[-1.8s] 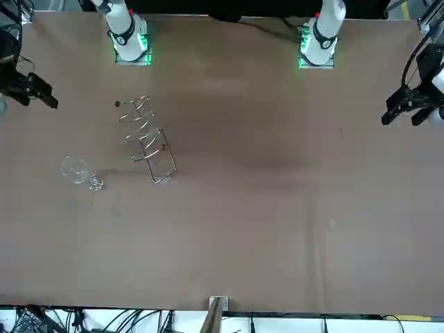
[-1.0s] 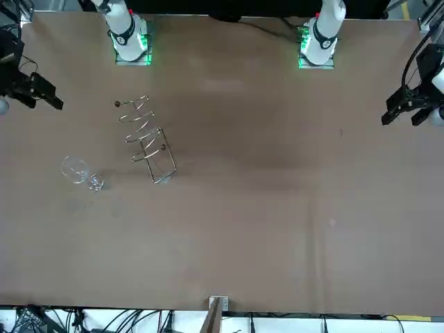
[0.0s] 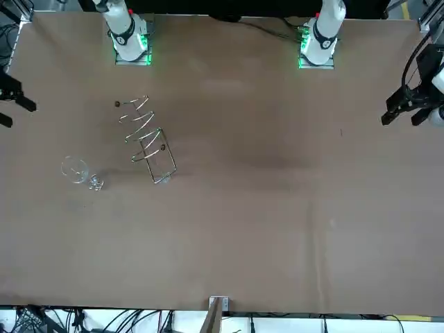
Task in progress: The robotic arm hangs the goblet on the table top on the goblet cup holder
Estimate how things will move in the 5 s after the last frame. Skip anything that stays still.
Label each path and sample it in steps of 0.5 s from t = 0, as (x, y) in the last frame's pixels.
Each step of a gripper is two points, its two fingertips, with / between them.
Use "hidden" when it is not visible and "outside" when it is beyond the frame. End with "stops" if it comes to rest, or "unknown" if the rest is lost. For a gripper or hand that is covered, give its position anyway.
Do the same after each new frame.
left gripper: (35, 109)/(10, 124) (26, 124)/(10, 148) (34, 135)/(22, 160) (48, 147)/(40, 172) (70, 154)/(62, 178) (84, 158)/(77, 183) (90, 163)/(83, 186) (92, 167)/(85, 188) (93, 171)/(87, 190) stops

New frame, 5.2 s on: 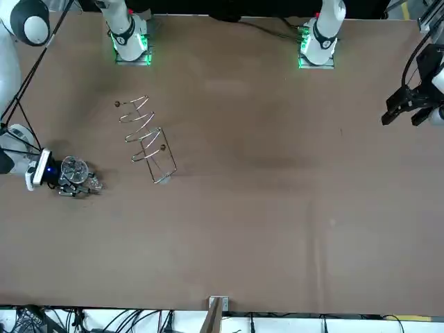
clear glass goblet: (81, 173) (81, 173) (81, 173) (81, 173) (81, 173) (81, 174) (80, 177) (68, 184) (55, 191) (42, 194) (46, 195)
left gripper: (94, 174)/(90, 191) (96, 175)/(92, 191) (97, 175)/(93, 190) (96, 176)/(93, 188) (95, 177)/(93, 187) (95, 178)/(94, 185) (96, 178)/(94, 184) (85, 182)/(84, 187) (75, 185)/(74, 190) (64, 182)/(62, 189) (65, 179)/(64, 186)

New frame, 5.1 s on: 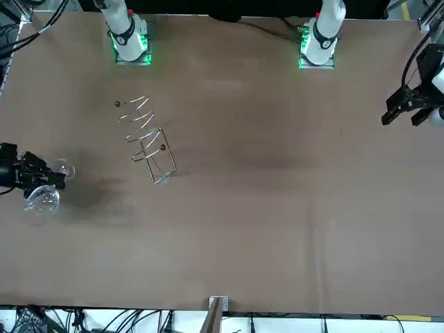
clear glass goblet: (46, 195) (58, 194) (71, 192) (85, 189) (96, 185) (105, 179) (112, 171) (118, 164) (124, 160) (130, 158) (135, 156)
left gripper: (65, 178)/(64, 185) (71, 173)/(70, 178) (81, 170)/(80, 173) (96, 169)/(95, 169) (108, 168)/(107, 166) (117, 168)/(114, 164) (122, 161)/(120, 157) (128, 154)/(126, 150) (133, 151)/(131, 148) (138, 150)/(136, 146) (143, 148)/(141, 145)

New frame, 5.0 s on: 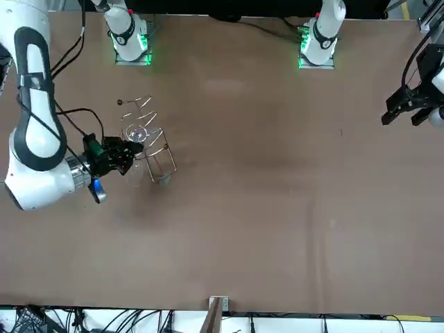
clear glass goblet: (135, 156) (138, 155) (139, 153) (139, 153) (141, 156) (146, 157) (153, 154) (147, 154) stops
left gripper: (143, 148)/(141, 145) (146, 146)/(143, 143) (146, 146)/(144, 142) (147, 146)/(143, 142) (147, 146)/(140, 139) (147, 149)/(136, 137) (146, 155)/(132, 137) (120, 165)/(108, 148) (81, 166)/(70, 156) (60, 151)/(54, 149) (57, 134)/(41, 134)

